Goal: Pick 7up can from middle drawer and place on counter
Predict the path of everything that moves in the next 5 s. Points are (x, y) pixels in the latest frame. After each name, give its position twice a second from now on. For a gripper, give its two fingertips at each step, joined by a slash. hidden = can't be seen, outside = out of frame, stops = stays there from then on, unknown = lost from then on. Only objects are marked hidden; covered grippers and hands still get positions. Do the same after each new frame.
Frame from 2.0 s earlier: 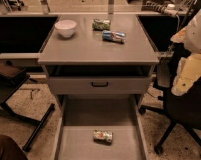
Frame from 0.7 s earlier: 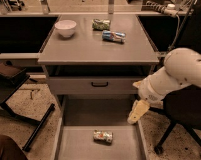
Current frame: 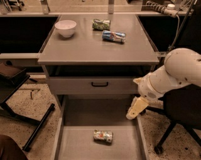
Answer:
7up can: (103, 136) (103, 136) (103, 136) (103, 136) (103, 136) (103, 136) (103, 136) (101, 135) (99, 135) (98, 135) (97, 136)
robot gripper with yellow fingers: (128, 117)/(133, 80) (124, 129)/(129, 95) (119, 140)/(124, 110) (118, 145)/(123, 115) (117, 149)/(123, 120) (110, 154)/(121, 126) (108, 156)/(120, 128) (100, 154)/(110, 126) (95, 153)/(105, 126) (93, 154)/(103, 126) (89, 154)/(100, 125)

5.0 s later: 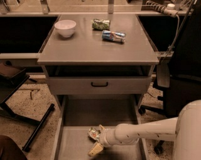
7up can: (97, 136) (97, 136) (97, 136) (96, 135) (95, 136) (96, 135) (98, 133) (99, 132) (99, 132) (100, 131) (102, 129)
robot gripper with yellow fingers: (89, 154)/(100, 125) (86, 155)/(97, 125) (85, 154)/(96, 124) (84, 151)/(97, 123) (84, 149)/(97, 122) (85, 149)/(98, 122) (87, 147)/(101, 122) (89, 146)/(104, 121) (91, 145)/(106, 121) (94, 145)/(110, 121) (98, 144)/(114, 122)

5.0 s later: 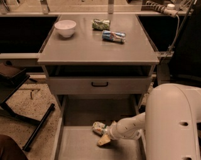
7up can: (102, 129) (101, 130) (102, 129) (103, 129) (104, 123) (106, 113) (111, 102) (112, 99) (119, 85) (125, 69) (125, 59)
robot gripper with yellow fingers: (98, 144)/(114, 122) (99, 142)/(113, 122) (100, 138)/(111, 123) (101, 137)/(110, 125) (103, 131)/(111, 119) (105, 121)/(114, 109) (109, 111)/(118, 98) (110, 108)/(120, 95) (117, 95)/(127, 82) (123, 80)/(133, 66) (122, 71)/(133, 55)

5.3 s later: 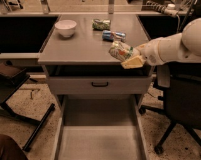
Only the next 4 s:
7up can: (124, 52) (112, 46) (99, 40) (95, 37) (94, 39) (95, 42) (96, 43) (97, 43) (100, 44)
robot gripper with yellow fingers: (122, 64)/(133, 48) (110, 58)/(122, 42) (99, 52)/(110, 35) (95, 48)/(105, 32) (95, 49)/(104, 34) (95, 52)/(105, 37) (95, 52)/(105, 38) (95, 54)/(106, 37) (93, 58)/(108, 35)

